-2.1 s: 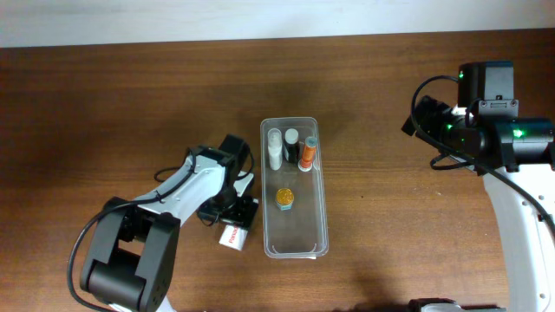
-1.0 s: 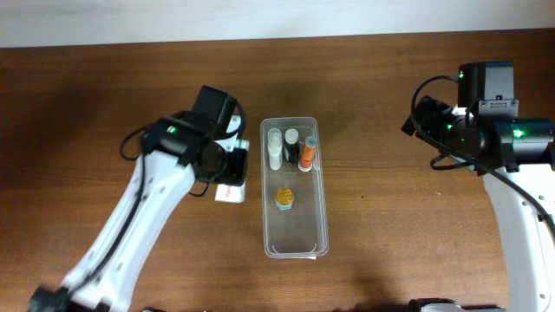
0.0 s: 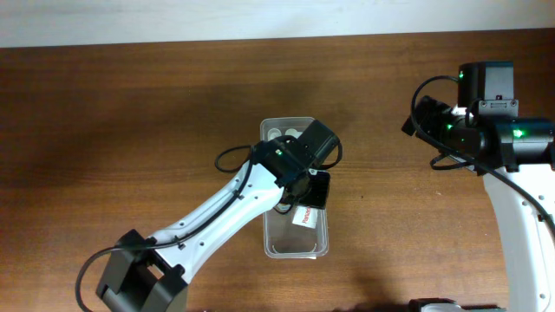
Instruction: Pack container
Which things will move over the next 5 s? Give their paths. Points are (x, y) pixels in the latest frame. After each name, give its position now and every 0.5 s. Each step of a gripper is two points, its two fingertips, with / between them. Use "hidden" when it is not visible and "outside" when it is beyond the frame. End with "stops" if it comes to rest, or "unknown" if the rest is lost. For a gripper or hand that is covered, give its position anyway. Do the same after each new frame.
white Panadol box: (310, 200) (304, 195) (298, 190) (294, 185) stops
robot's left gripper: (303, 195)/(323, 198) (299, 188)/(321, 190) (270, 177)/(295, 179) (134, 161)/(179, 139) (113, 172)/(156, 145) stops
robot's right gripper: (412, 120)/(454, 145) (412, 120)/(454, 144) (412, 120)/(454, 145) (412, 120)/(454, 145) (412, 120)/(454, 145) (414, 125)/(457, 149) (442, 153)/(487, 180) (428, 215)/(467, 240) (421, 221)/(457, 245) stops

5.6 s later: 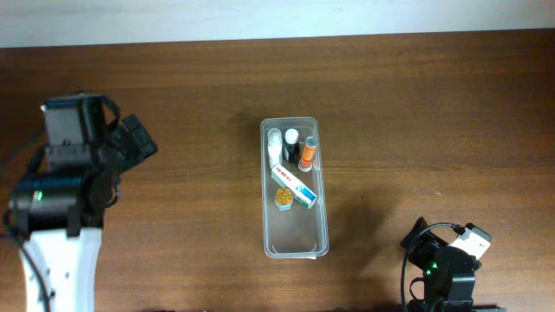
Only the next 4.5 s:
robot's left gripper: (89, 157)/(137, 131) (106, 166)/(156, 155) (146, 212)/(189, 208) (151, 218)/(194, 216) stops

